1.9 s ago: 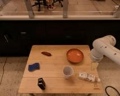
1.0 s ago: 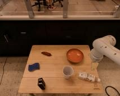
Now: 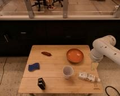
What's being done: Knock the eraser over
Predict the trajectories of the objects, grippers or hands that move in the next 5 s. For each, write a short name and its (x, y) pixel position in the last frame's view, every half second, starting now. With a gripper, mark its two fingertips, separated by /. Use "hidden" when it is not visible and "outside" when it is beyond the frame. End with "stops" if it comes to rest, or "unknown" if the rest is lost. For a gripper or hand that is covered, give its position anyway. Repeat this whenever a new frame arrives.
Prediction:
robot's right gripper: (93, 69)/(89, 55) (91, 69)/(87, 55) (87, 69)/(82, 55) (81, 69)/(76, 56) (78, 69)/(72, 57) (76, 70)/(69, 57) (74, 70)/(66, 58) (72, 71)/(64, 59) (71, 71)/(63, 60) (69, 72)/(61, 60) (68, 72)/(60, 61)

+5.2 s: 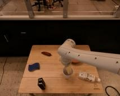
robot's right gripper: (68, 72)/(60, 61) (68, 72)/(60, 61) (68, 72)/(60, 61) (69, 72)/(60, 61) (69, 73)/(59, 62) (69, 73)/(59, 62) (69, 74)/(59, 63) (69, 74)/(59, 64) (69, 75)/(59, 65) (66, 74)/(60, 68) (64, 76)/(61, 73)

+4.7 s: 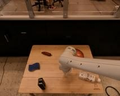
translucent plastic cup: (67, 71) (65, 73) (63, 76) (62, 78) stops
robot's right gripper: (66, 74)/(59, 68) (63, 75)/(62, 74) (60, 79)/(60, 79) (58, 80)/(58, 80) (55, 82)/(55, 81) (52, 83)/(51, 82) (49, 82)/(48, 82) (48, 82)/(47, 82) (46, 82)/(46, 82) (46, 82)/(45, 81) (45, 82)/(44, 81)

